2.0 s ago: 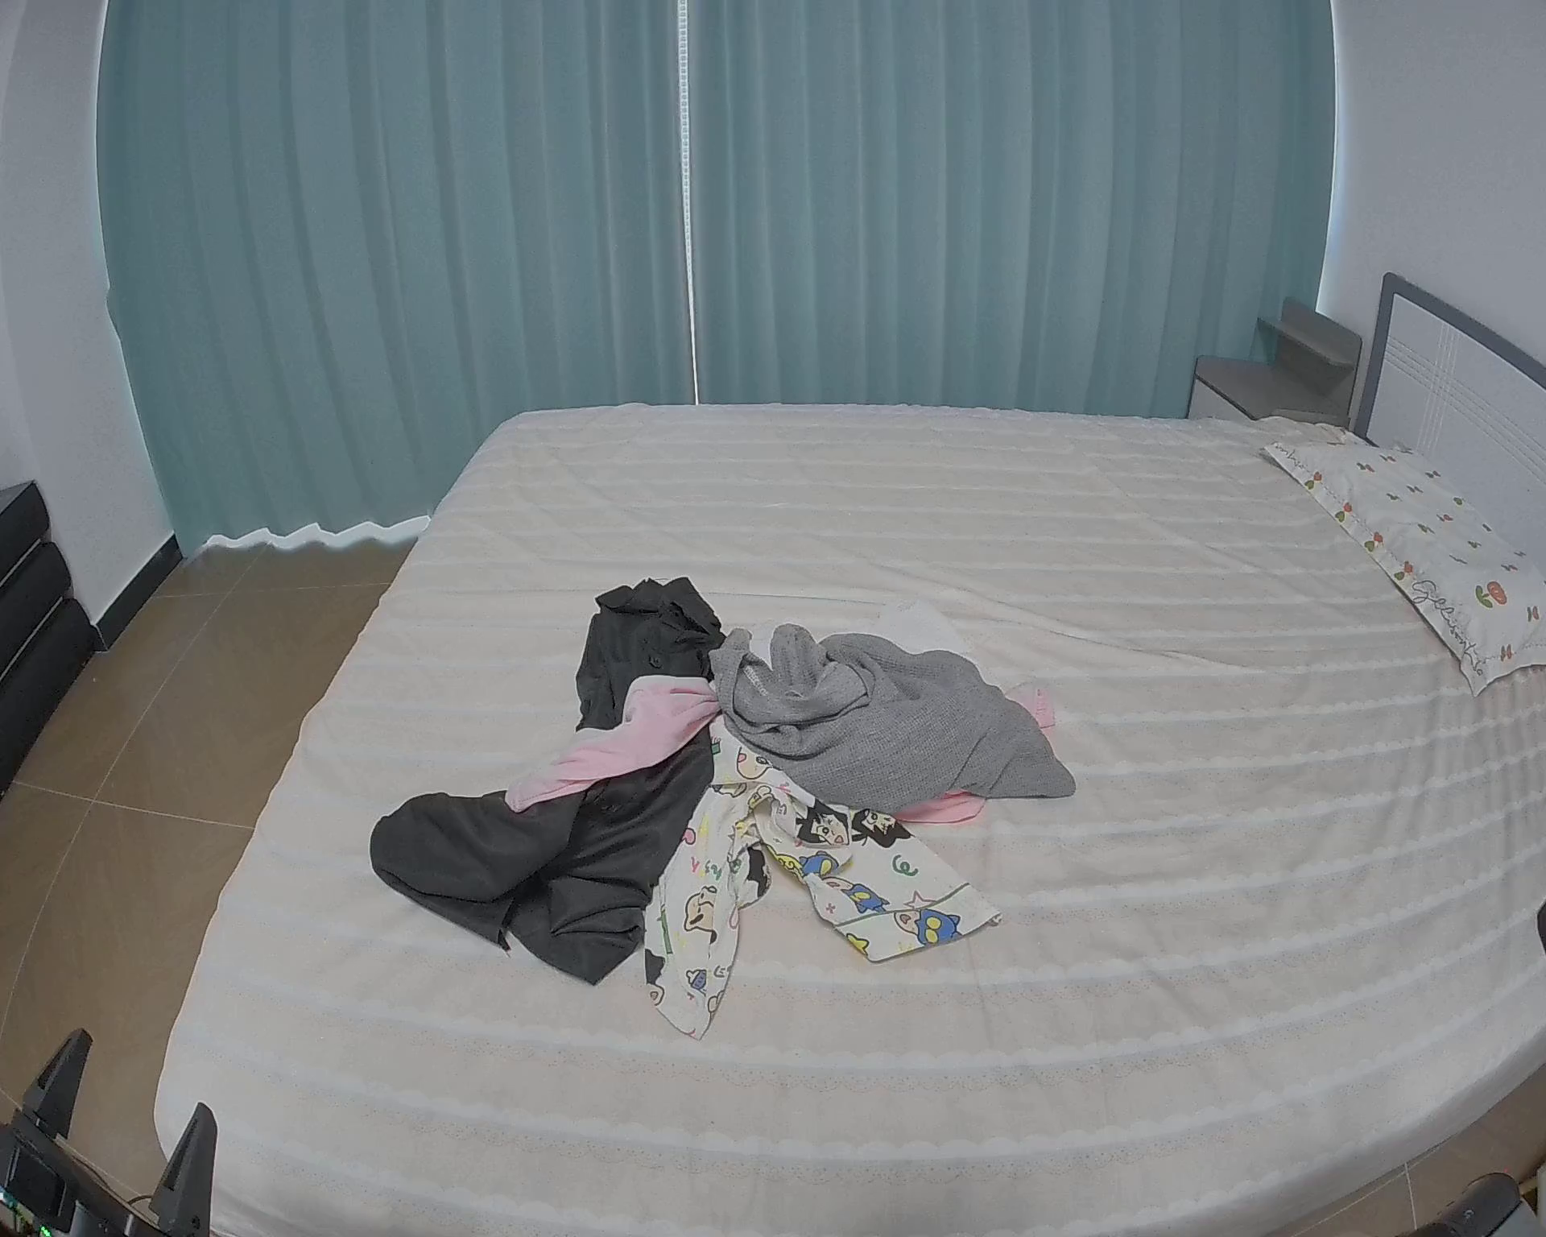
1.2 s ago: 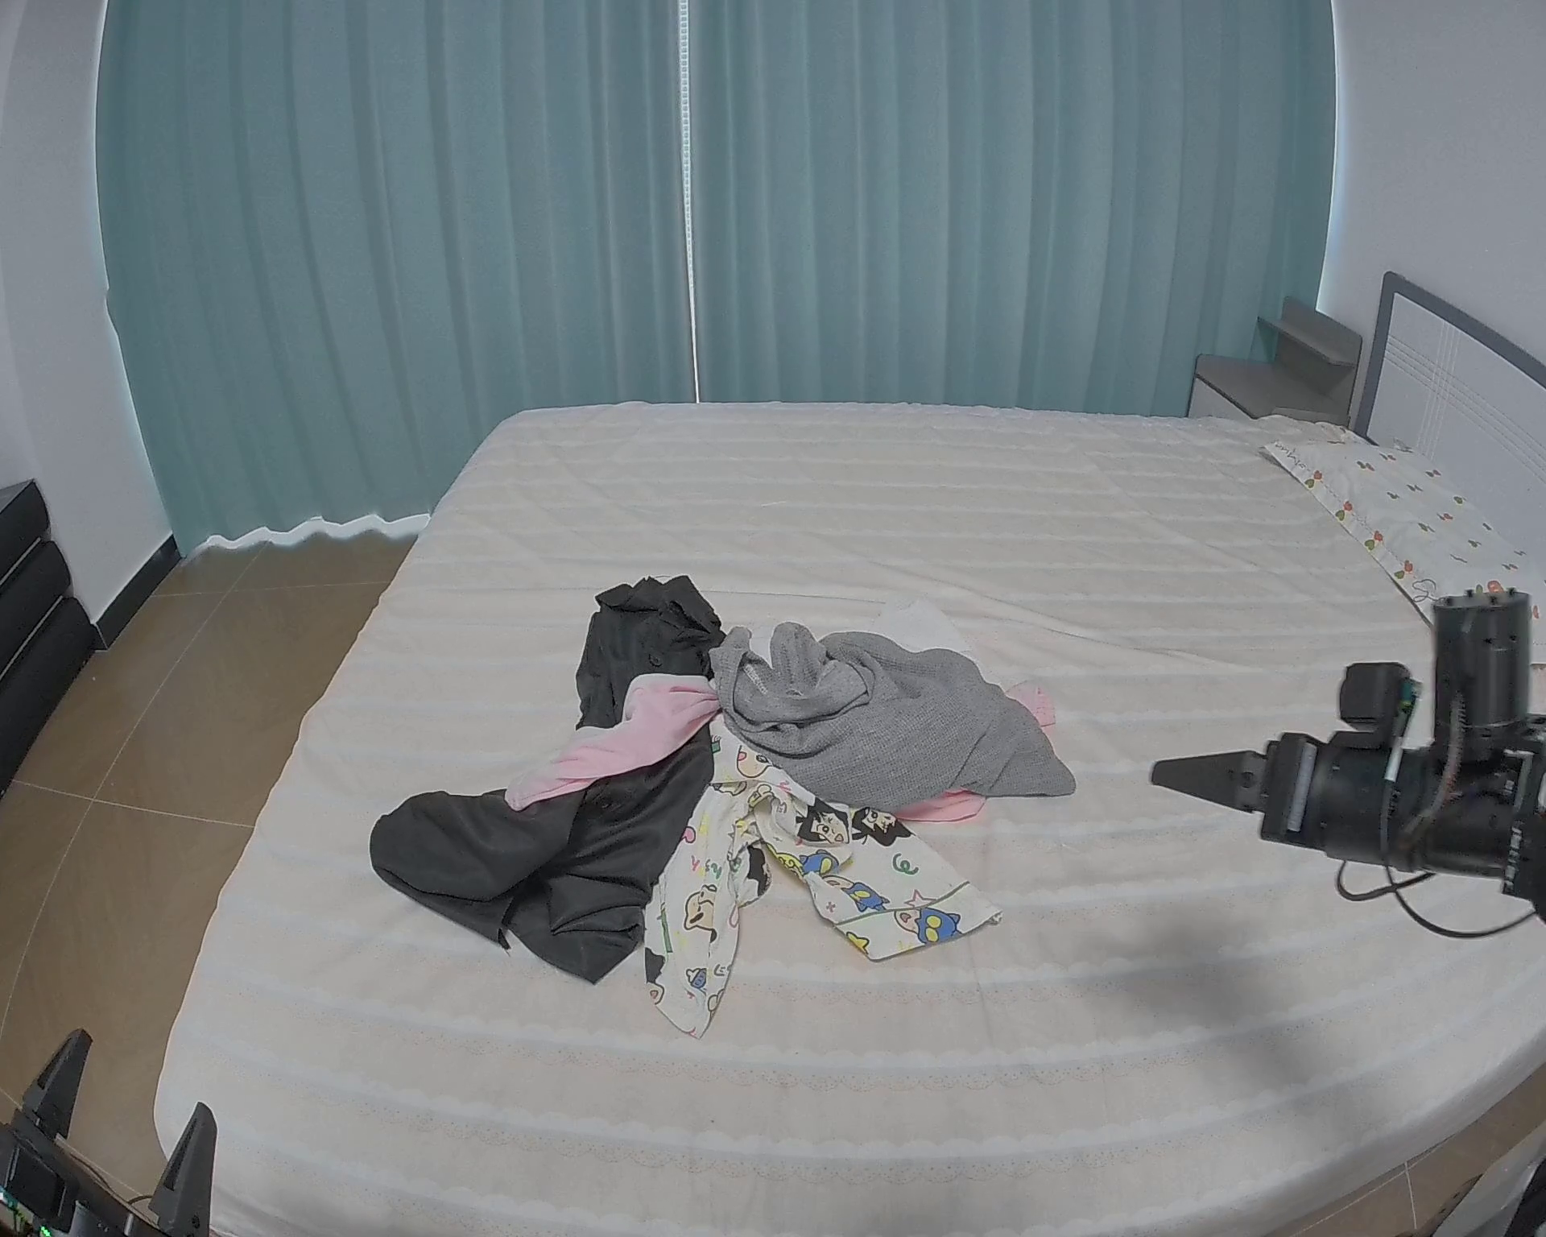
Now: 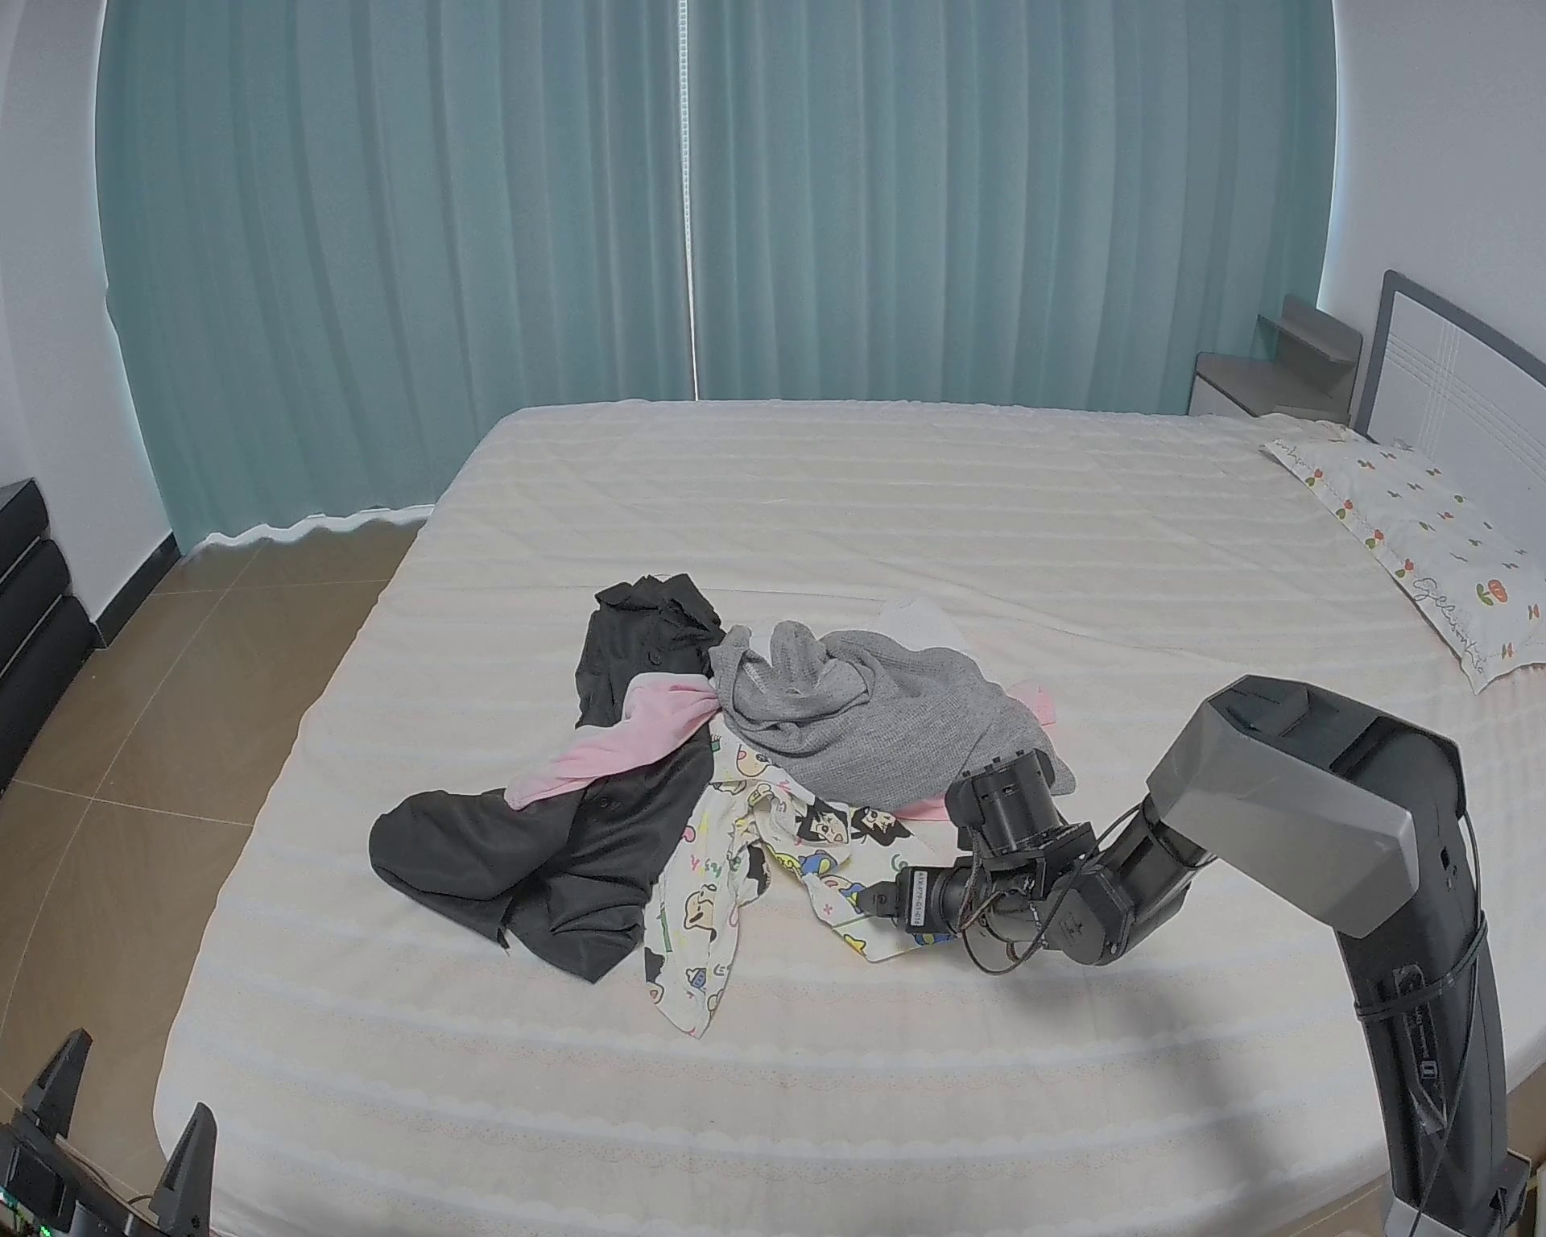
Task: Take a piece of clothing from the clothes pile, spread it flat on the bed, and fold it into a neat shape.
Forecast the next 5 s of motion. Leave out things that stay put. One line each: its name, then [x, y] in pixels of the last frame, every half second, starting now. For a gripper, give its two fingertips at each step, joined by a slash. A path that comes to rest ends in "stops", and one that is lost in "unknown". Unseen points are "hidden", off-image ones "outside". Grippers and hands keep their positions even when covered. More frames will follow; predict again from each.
white cartoon-print pajama shirt: [788, 850] [785, 855] [783, 859] [814, 862] [860, 839] [899, 801] [899, 771] [889, 751] [889, 742] [889, 735] [887, 719]
robot's left gripper: [89, 1035]/[202, 1106] [89, 1035]/[202, 1106] [89, 1035]/[202, 1106] [88, 1035]/[202, 1106] [82, 1029]/[202, 1106] [71, 928]/[168, 1044] [312, 837]/[422, 941] [604, 858]/[744, 912] [735, 934]/[877, 954] [678, 942]/[811, 956] [694, 950]/[821, 961]
robot's right gripper: [862, 899]/[959, 901] [894, 911]/[900, 910] [925, 940]/[931, 939] [1007, 911]/[1011, 910] [1061, 763]/[1064, 760] [1085, 512]/[1087, 513] [1018, 439]/[1022, 441] [965, 411]/[971, 414] [947, 413]/[953, 416] [962, 395]/[967, 399] [956, 347]/[961, 352]

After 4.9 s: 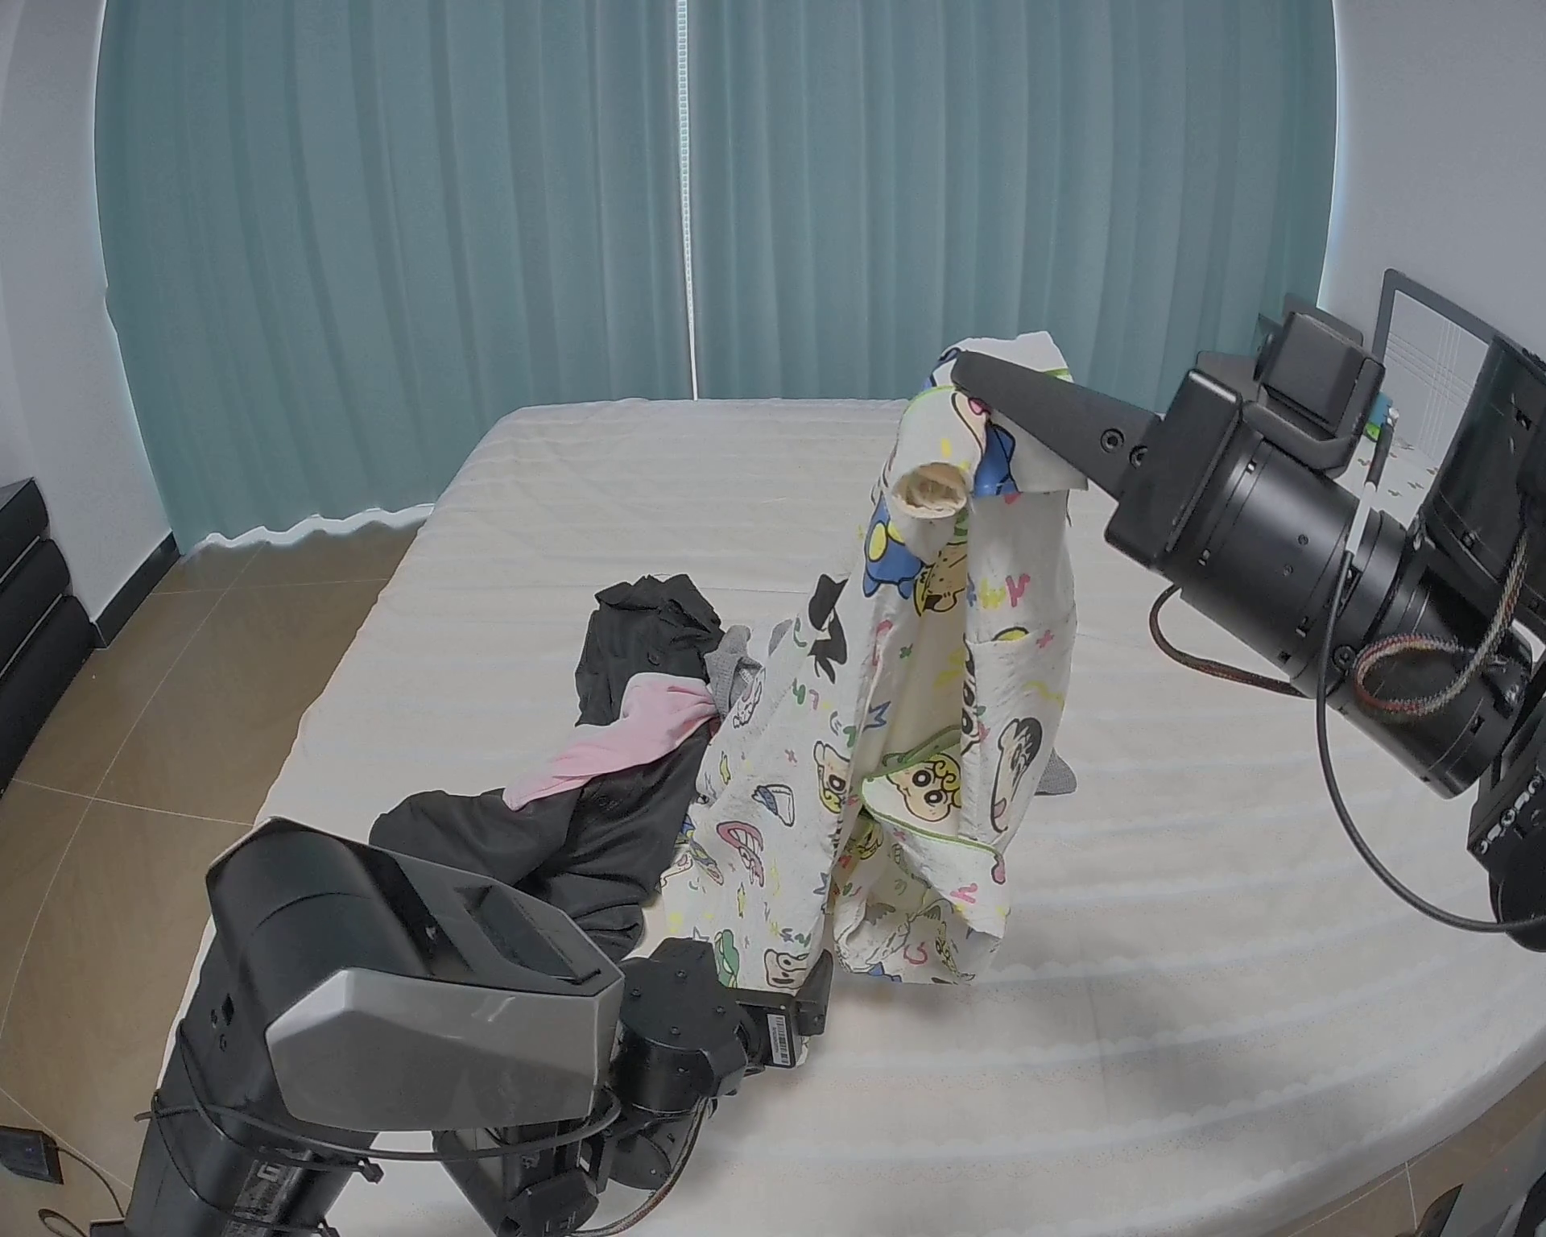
white cartoon-print pajama shirt: [889, 720] [877, 715] [937, 765] [927, 721] [880, 576] [875, 593] [891, 705] [903, 702] [921, 743] [935, 740] [946, 744]
robot's left gripper: [689, 945]/[817, 956] [715, 958]/[788, 961] [647, 911]/[653, 910] [493, 665]/[499, 663] [376, 297]/[383, 292] [381, 428]/[388, 423] [409, 523]/[416, 519] [404, 530]/[410, 525] [457, 529]/[464, 525] [513, 541]/[520, 537] [543, 543]/[550, 540]
robot's right gripper: [963, 359]/[968, 364] [949, 355]/[955, 360] [1093, 452]/[1097, 456] [1200, 422]/[1205, 426] [1302, 195]/[1305, 201] [1285, 331]/[1289, 337] [1259, 371]/[1262, 376] [1295, 353]/[1298, 359] [1276, 381]/[1280, 387] [1294, 376]/[1297, 381] [1333, 371]/[1336, 376]

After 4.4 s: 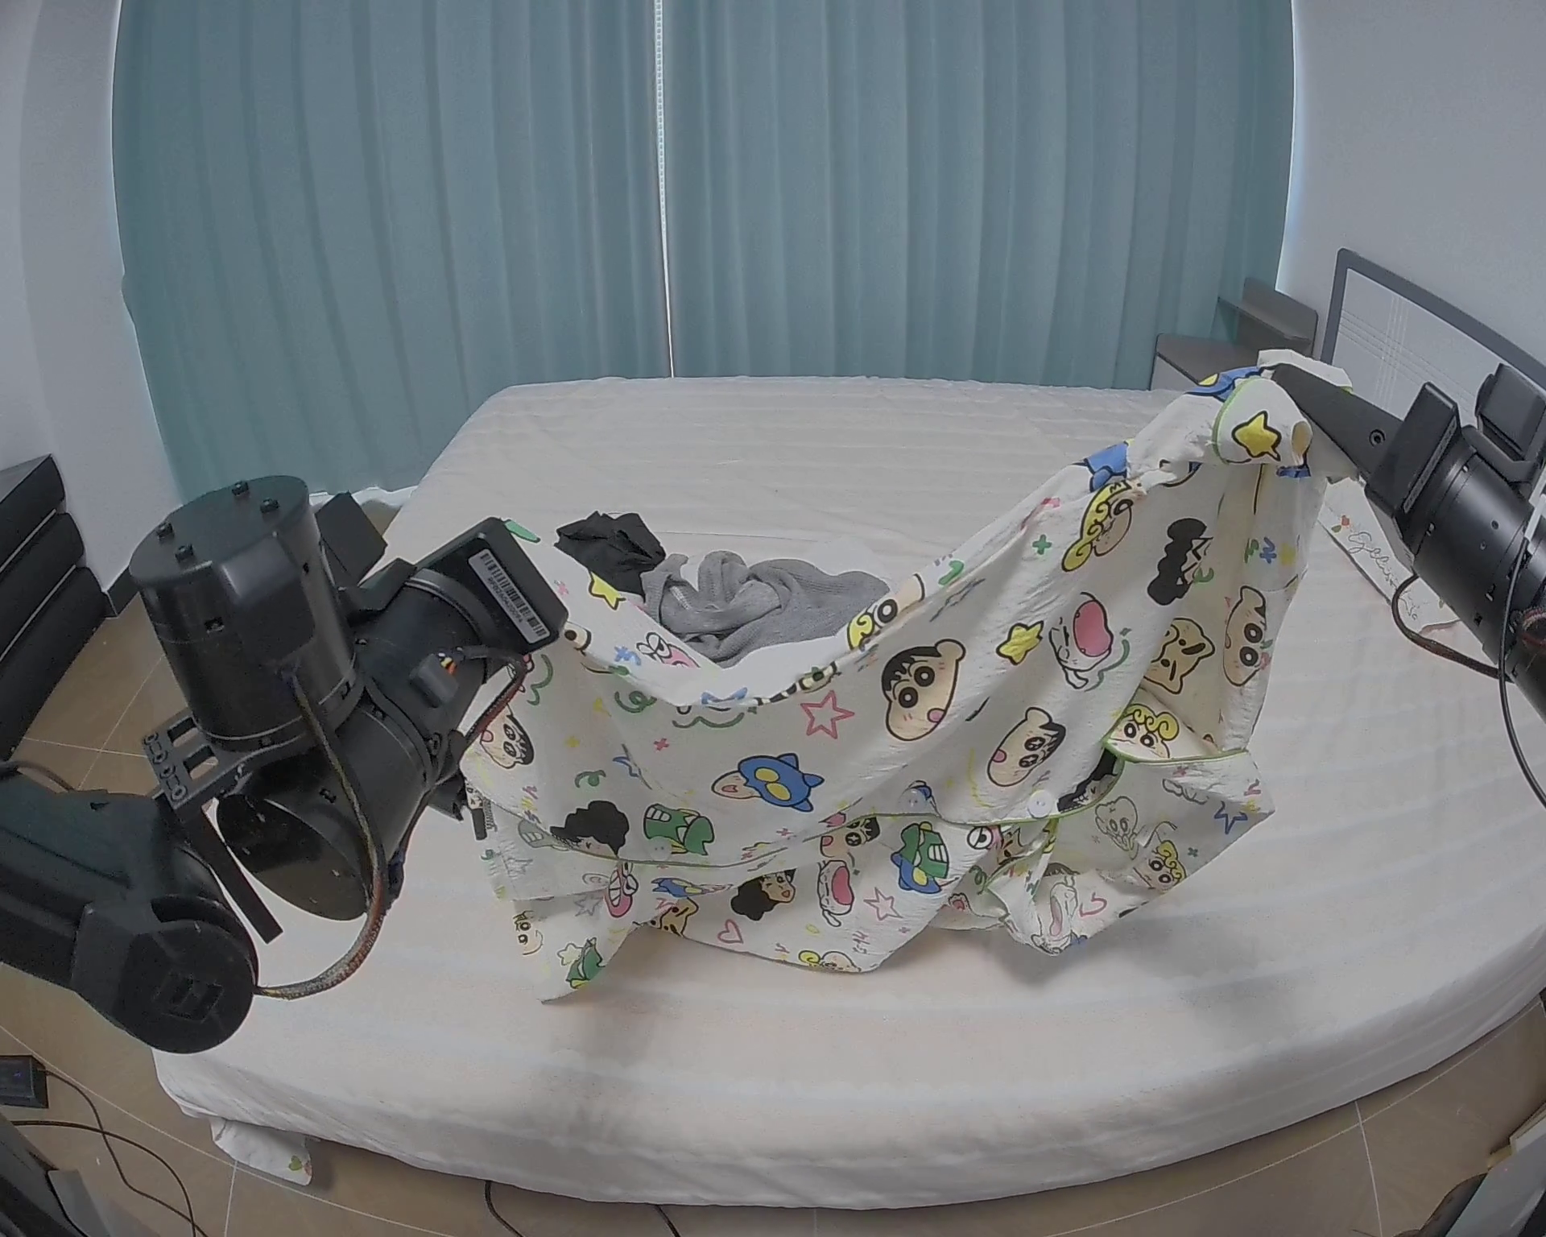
white cartoon-print pajama shirt: [932, 739] [944, 743] [955, 747] [966, 751] [971, 754] [971, 718] [1004, 672] [995, 786] [970, 827] [944, 840] [918, 853]
robot's left gripper: [505, 540]/[512, 537] [536, 542]/[543, 538] [567, 541]/[575, 537] [583, 549]/[591, 546] [572, 550]/[579, 546] [538, 547]/[546, 543] [413, 487]/[420, 482] [332, 539]/[339, 536] [378, 635]/[385, 632] [401, 590]/[408, 587] [492, 576]/[499, 574]
robot's right gripper: [1287, 375]/[1291, 380] [1324, 366]/[1327, 372] [1350, 388]/[1353, 393] [1384, 395]/[1387, 400] [1397, 398]/[1400, 404] [1418, 390]/[1420, 395] [1521, 326]/[1520, 331] outside [1458, 510]/[1458, 513] [1407, 534]/[1409, 537] [1339, 502]/[1342, 505]

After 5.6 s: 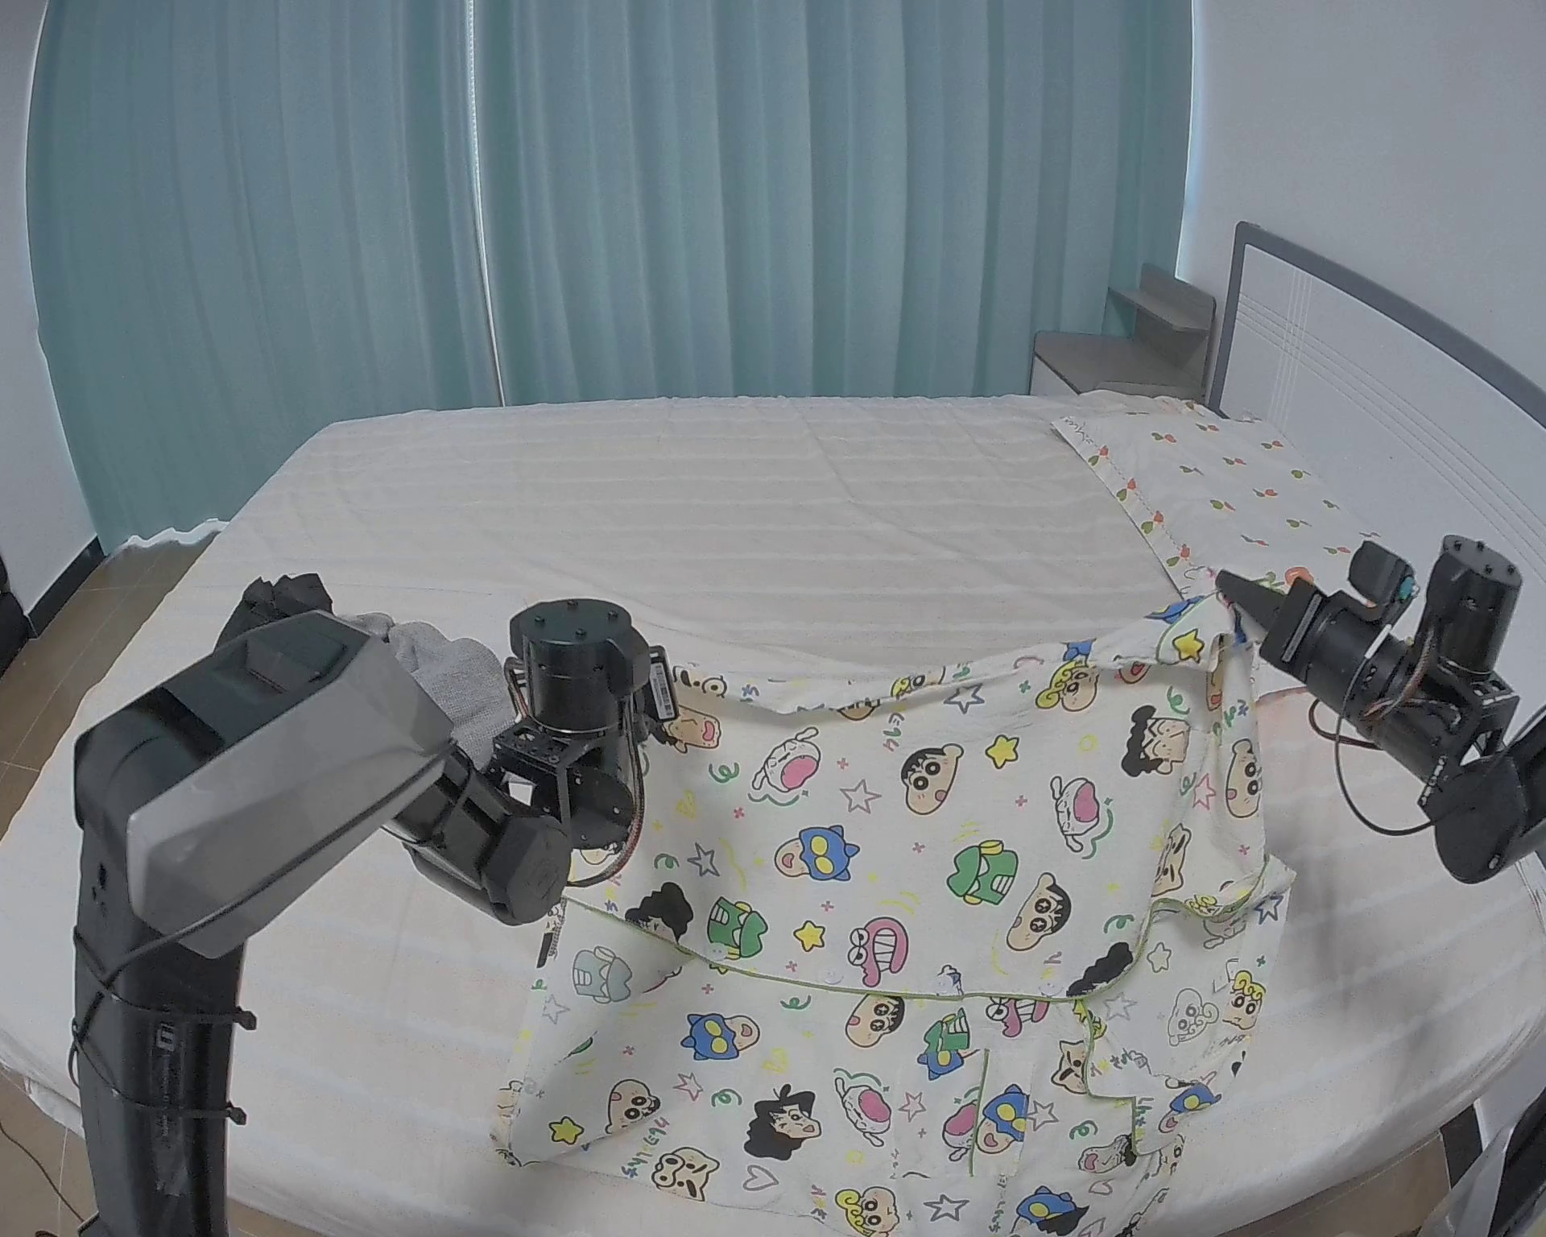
white cartoon-print pajama shirt: [903, 923] [889, 952] [884, 981] stops
robot's left gripper: [595, 659]/[601, 658] [570, 693]/[654, 676] [515, 702]/[611, 676] [487, 742]/[587, 709] [472, 812]/[577, 773] [494, 971]/[603, 929] [495, 1138]/[605, 1101] [527, 1123]/[627, 1068] [535, 1067]/[616, 991] [507, 992]/[578, 913] [467, 928]/[544, 856]
robot's right gripper: [1214, 591]/[1217, 594] [1131, 623]/[1173, 646] [1147, 614]/[1196, 672] [1156, 636]/[1190, 707] [1187, 633]/[1213, 715] [1201, 726]/[1229, 811] [1200, 799]/[1227, 875] stops

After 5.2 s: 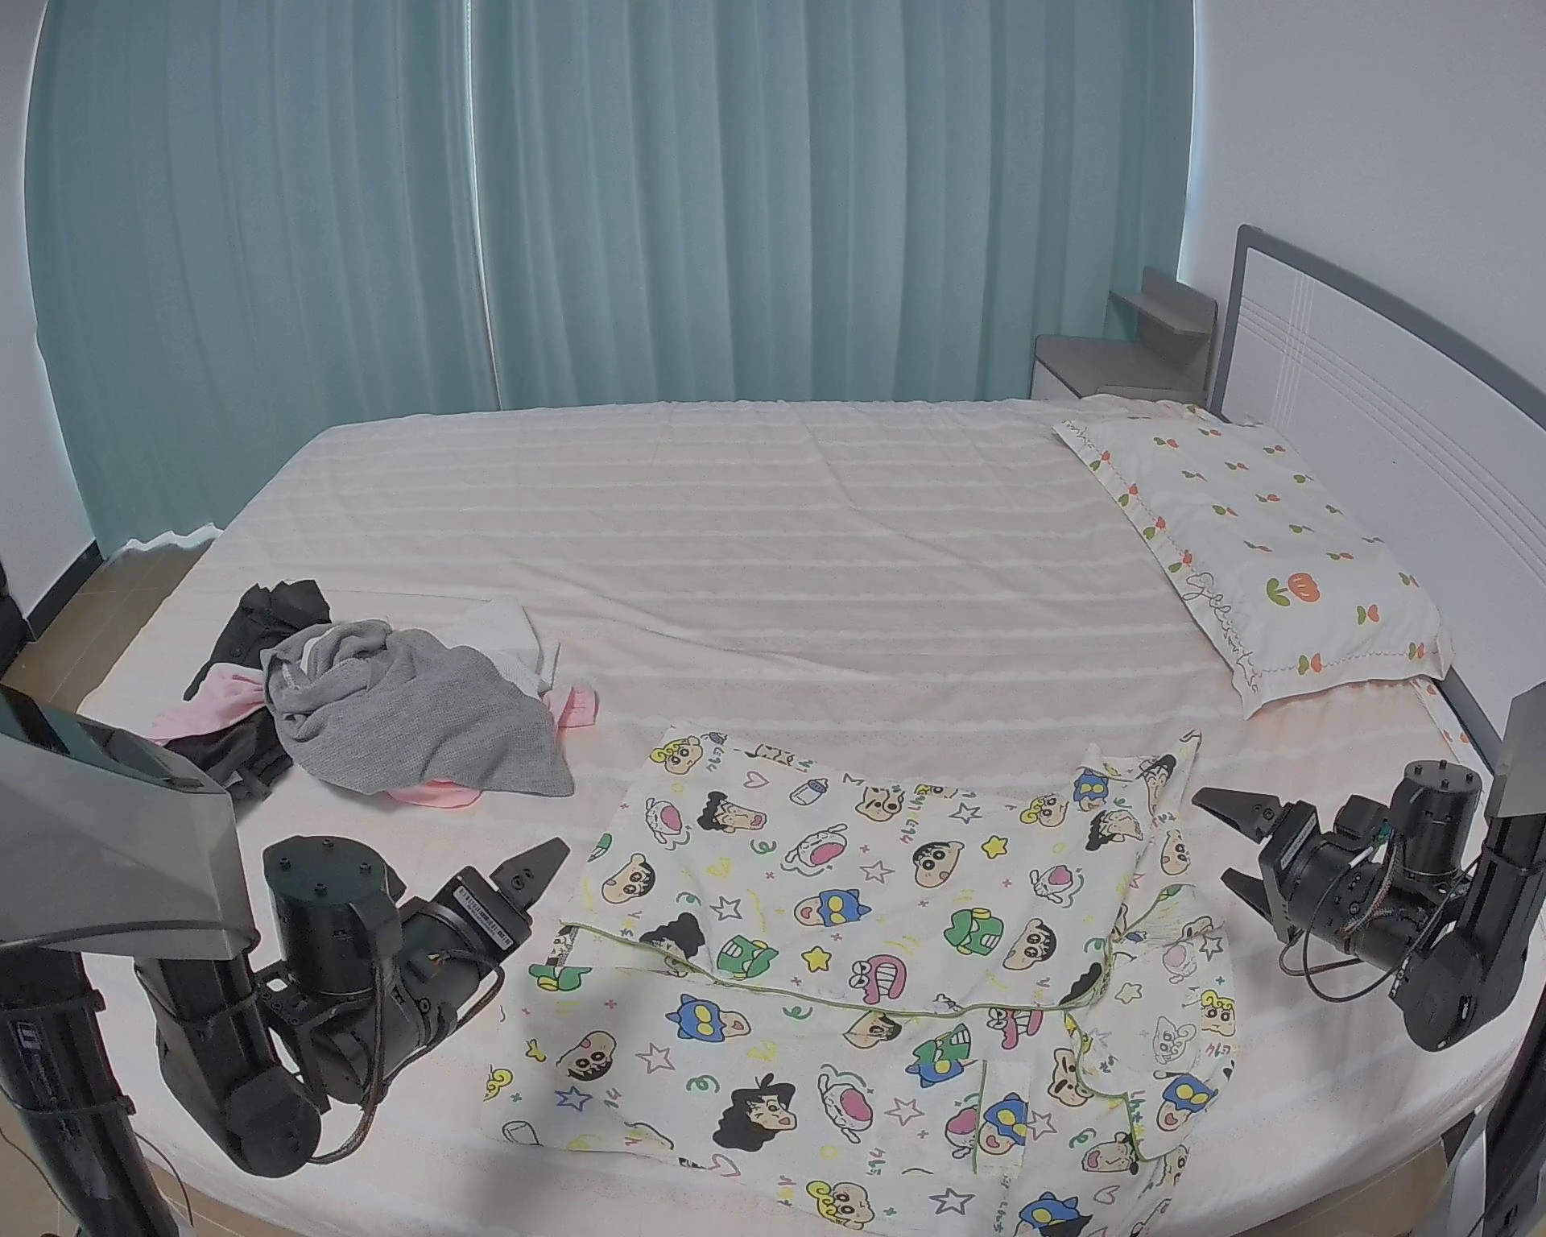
white cartoon-print pajama shirt: [874, 981] [874, 981] [874, 981] [874, 981] [874, 980] [874, 978] [874, 978] [879, 966] [903, 927] [944, 877] [947, 872]
robot's left gripper: [488, 921]/[562, 852] [463, 954]/[539, 901] [497, 973]/[580, 943] [498, 987]/[584, 970] [557, 984]/[633, 964] [536, 897]/[598, 851] [474, 903]/[532, 849] [488, 994]/[562, 947] [489, 1028]/[571, 993] [493, 994]/[581, 960] [541, 999]/[633, 967]
robot's right gripper: [1200, 798]/[1227, 874] [1197, 803]/[1224, 879] [1193, 809]/[1221, 885] [1192, 812]/[1220, 887] [1188, 818]/[1217, 893] [1187, 822]/[1216, 897] [1190, 822]/[1224, 892] [1190, 888]/[1239, 940] [1174, 914]/[1227, 962] [1160, 930]/[1217, 974] [1151, 967]/[1217, 1000]

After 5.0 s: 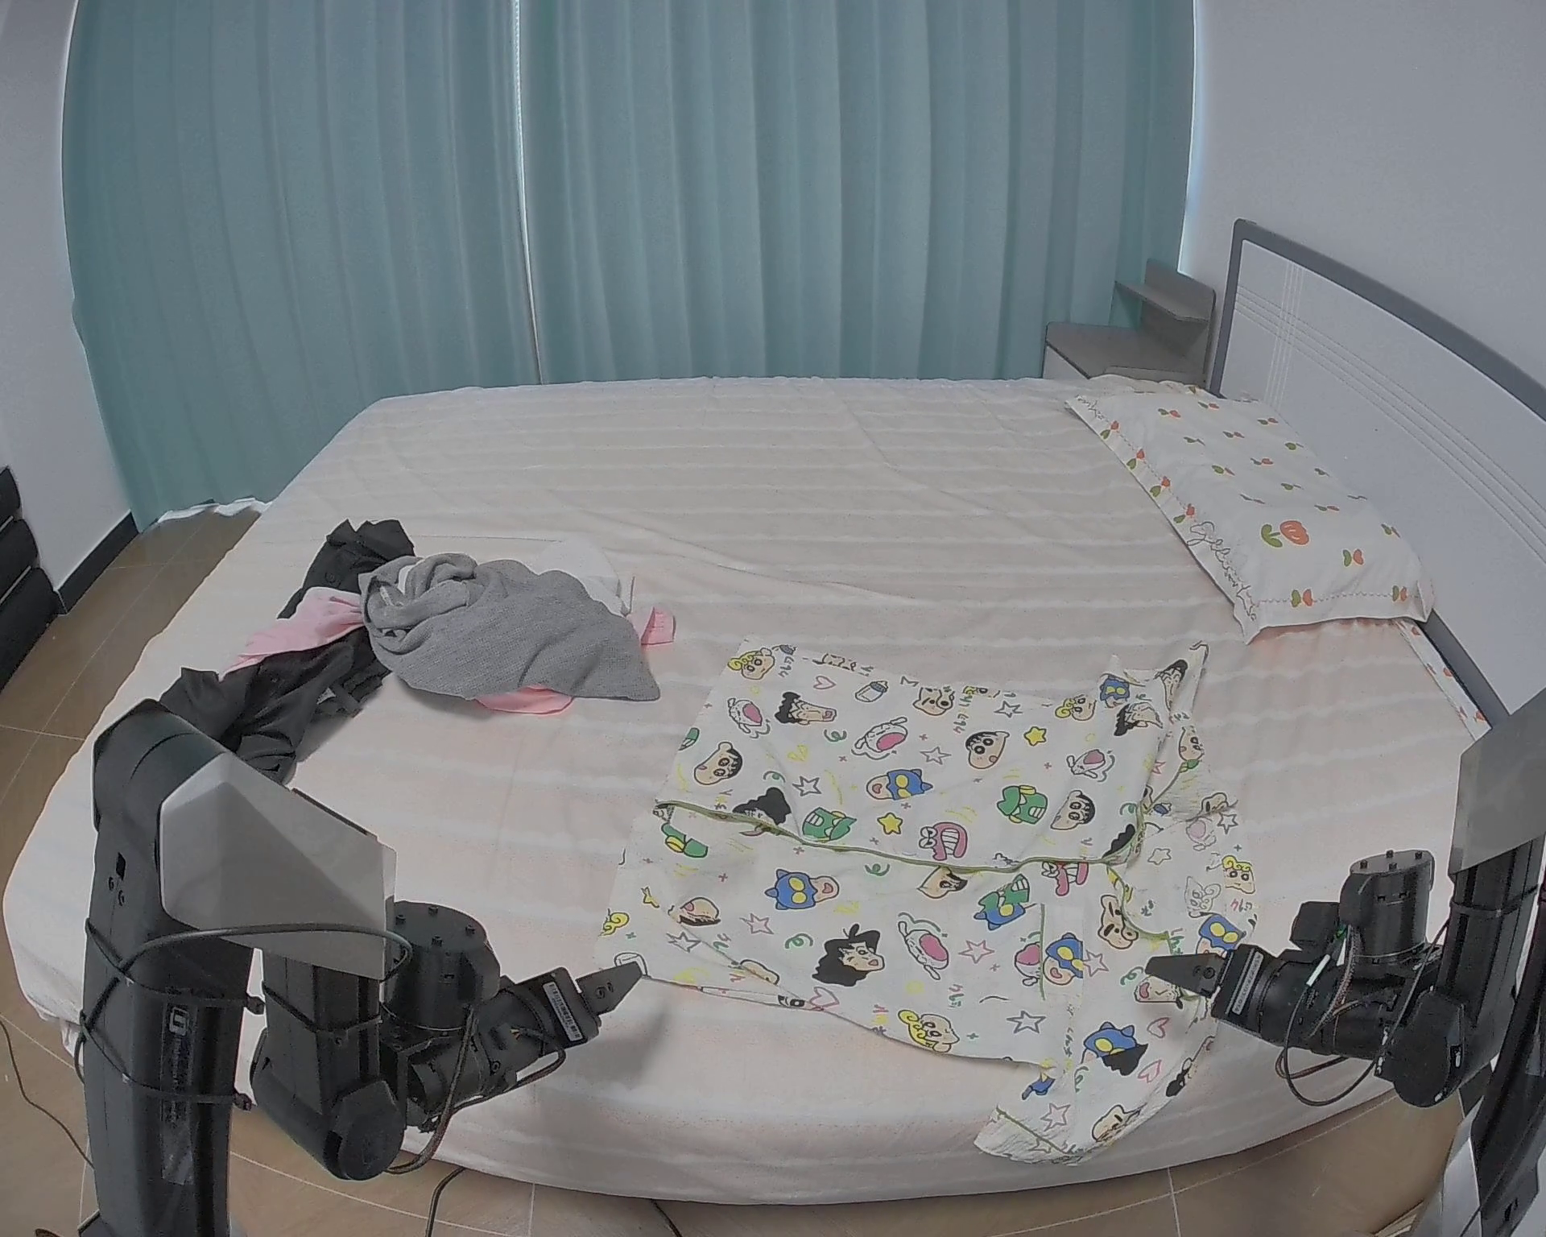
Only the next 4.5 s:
white cartoon-print pajama shirt: [947, 872] [947, 872] [947, 872] [947, 872] [942, 875] [935, 878] [932, 879] [926, 881] [909, 884] [893, 888]
robot's left gripper: [541, 999]/[633, 967] [568, 973]/[659, 939] [586, 970]/[680, 939] [624, 958]/[632, 956] [600, 971]/[604, 970] [571, 1016]/[576, 1015] [563, 1027]/[568, 1027] [573, 1006]/[578, 1006] [589, 1010]/[594, 1009] [587, 1002]/[592, 1001]
robot's right gripper: [1151, 967]/[1217, 1000] [1147, 977]/[1213, 1009] [1146, 971]/[1212, 1004] [1145, 975]/[1211, 1007] [1139, 1003]/[1209, 1026] [1140, 1078]/[1222, 1069] [1131, 1087]/[1217, 1067] [1143, 1086]/[1229, 1070] [1154, 1069]/[1239, 1056] [1174, 1018]/[1256, 1009]

